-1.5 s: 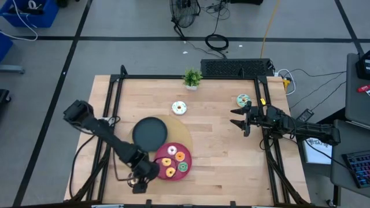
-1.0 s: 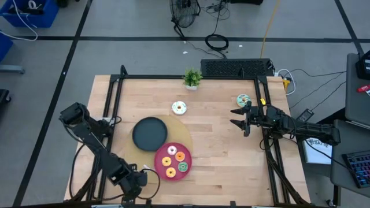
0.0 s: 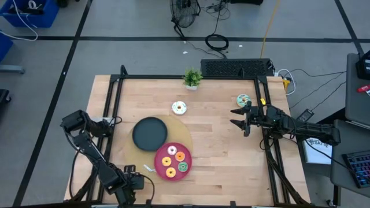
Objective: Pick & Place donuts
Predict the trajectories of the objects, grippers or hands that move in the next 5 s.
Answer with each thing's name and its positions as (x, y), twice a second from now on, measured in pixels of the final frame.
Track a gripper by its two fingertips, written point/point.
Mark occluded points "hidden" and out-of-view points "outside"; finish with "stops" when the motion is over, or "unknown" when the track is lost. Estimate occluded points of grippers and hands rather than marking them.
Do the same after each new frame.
chocolate striped donut: hidden hidden hidden hidden hidden hidden (146, 181) (156, 157) hidden hidden hidden
robot's left gripper: (136, 184)/(136, 193) (134, 186)/(134, 193) (136, 183)/(136, 187) (139, 180)/(139, 184) (139, 180)/(139, 184) (138, 183)/(138, 183) (142, 186)/(142, 186) (156, 162)/(156, 162) (161, 132)/(161, 132) (160, 125)/(160, 126) (159, 128)/(159, 131)

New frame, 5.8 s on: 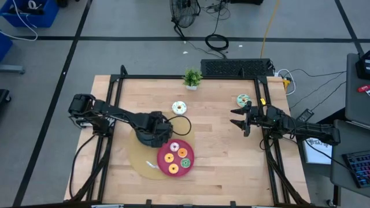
robot's left gripper: (162, 125)/(162, 133) (166, 123)/(166, 132) (142, 104)/(142, 114) (140, 105)/(140, 113) (146, 111)/(147, 119) stops
robot's right gripper: (229, 120)/(230, 112) (229, 120)/(230, 112) (229, 120)/(230, 112) (229, 120)/(230, 112) (229, 120)/(230, 112) (229, 120)/(230, 112) (229, 120)/(230, 112) (229, 120)/(230, 112) (229, 120)/(230, 112) (233, 113)/(233, 106) (235, 111)/(235, 104)

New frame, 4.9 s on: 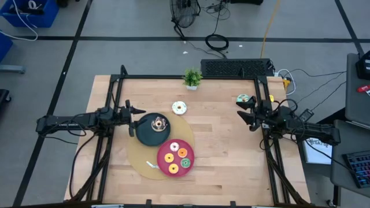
teal frosted donut: (243, 101) (243, 101) (243, 101) (243, 101) (243, 101) (243, 101) (243, 101) (243, 100) (238, 99) (217, 97) (196, 105)
robot's right gripper: (235, 111)/(235, 104) (240, 95)/(244, 91) (240, 95)/(245, 92) (241, 96)/(250, 93) (241, 103)/(251, 98) (239, 104)/(249, 100) (238, 103)/(247, 99) (240, 102)/(245, 100) (239, 101)/(240, 100) (215, 97)/(216, 97) (199, 101)/(199, 101)

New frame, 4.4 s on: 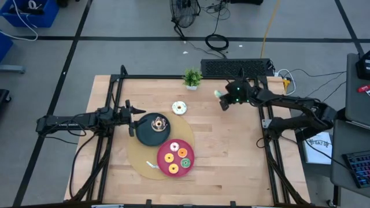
teal frosted donut: (221, 95) (200, 103) (178, 114) (161, 132) (148, 139) (146, 138) (147, 137) (152, 136) stops
robot's right gripper: (220, 96)/(220, 96) (202, 100)/(202, 100) (179, 115)/(179, 115) (165, 136)/(165, 136) (152, 139)/(152, 139) (153, 138)/(153, 138) (150, 137)/(150, 137) (157, 135)/(157, 135) (157, 139)/(157, 138) (156, 142)/(155, 134) (165, 126)/(164, 116)

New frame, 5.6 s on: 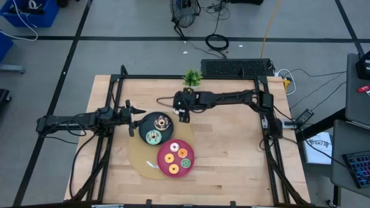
white sprinkled donut: (179, 107) (179, 107) (179, 108) (180, 106) (180, 106) (179, 106) (177, 107) (175, 107) (173, 109) (171, 121) (169, 133)
robot's right gripper: (179, 110)/(181, 100) (183, 111)/(186, 100) (181, 113)/(183, 102) (182, 110)/(185, 100) (181, 109)/(185, 99) (181, 111)/(185, 101) (182, 109)/(184, 102) (180, 109)/(182, 103) (175, 111)/(177, 104) (172, 138)/(172, 130) (173, 135)/(174, 128)

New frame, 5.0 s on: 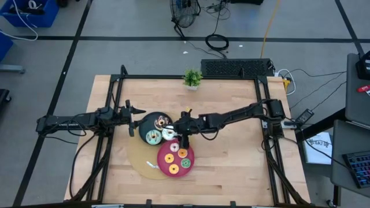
white sprinkled donut: (169, 133) (162, 133) (162, 129) (163, 130) stops
robot's right gripper: (173, 135)/(174, 128) (167, 136)/(167, 128) (166, 131)/(167, 123) (169, 132)/(169, 125) (167, 133)/(168, 124) (167, 134)/(168, 123) (167, 132)/(168, 121) (177, 126)/(177, 113) (199, 124)/(199, 111) (205, 125)/(206, 112) (218, 114)/(220, 102)

